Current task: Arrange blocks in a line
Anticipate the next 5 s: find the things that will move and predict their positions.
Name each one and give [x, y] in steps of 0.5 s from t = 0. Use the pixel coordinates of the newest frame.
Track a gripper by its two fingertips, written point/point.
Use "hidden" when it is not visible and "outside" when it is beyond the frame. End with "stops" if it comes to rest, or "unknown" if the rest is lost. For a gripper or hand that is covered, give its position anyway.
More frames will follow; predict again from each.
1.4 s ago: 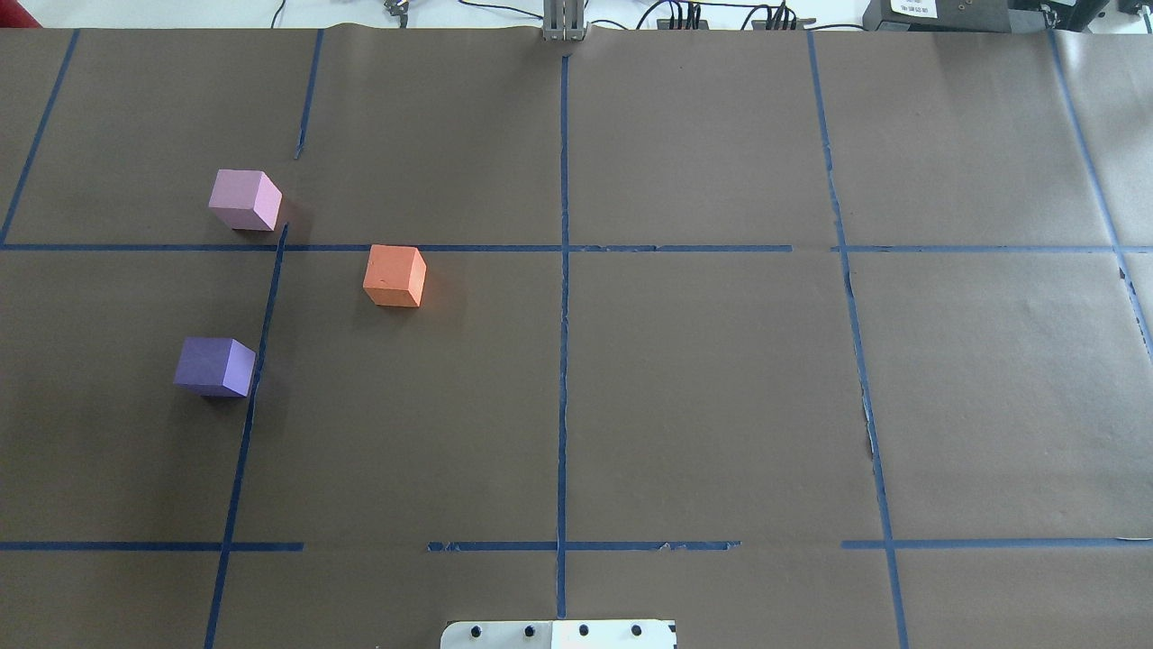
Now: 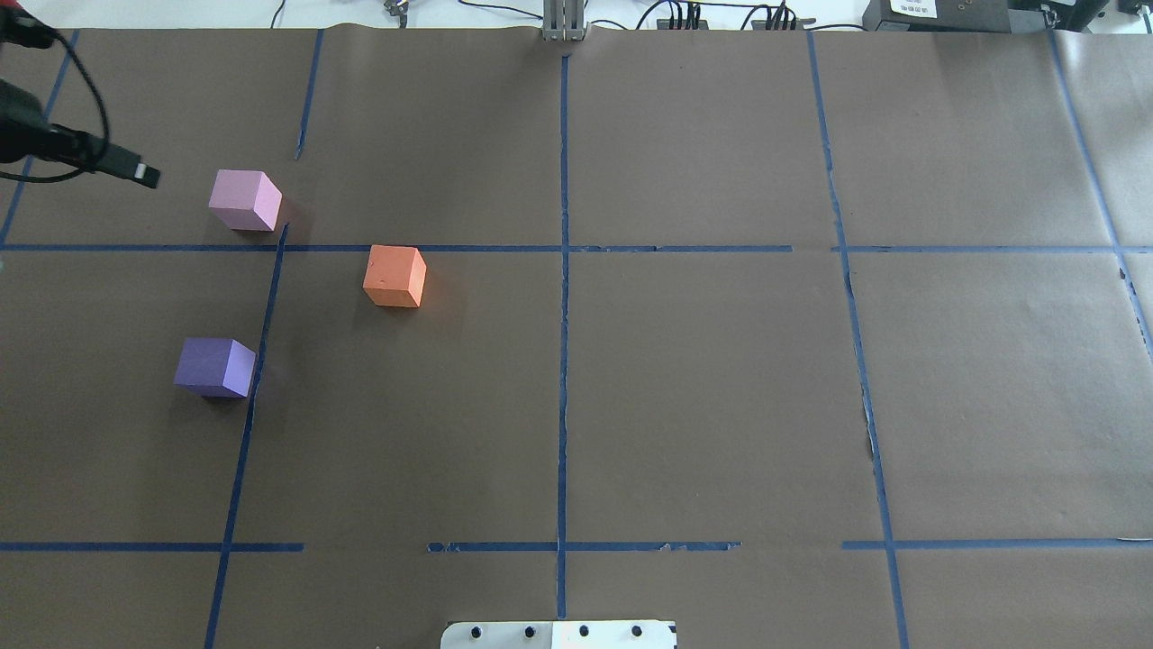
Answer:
orange block: [395, 276] [395, 276] [395, 276] [395, 276] [355, 265] [255, 260] [223, 268] [222, 274] stops
robot's left gripper: [97, 166]/[153, 181] [313, 221]/[376, 224] [357, 259]/[420, 258] [369, 280]/[422, 279] [358, 274]/[396, 272] [234, 260]/[272, 260] [205, 275]/[244, 275] [183, 262]/[248, 259] [88, 183]/[160, 186] outside outside

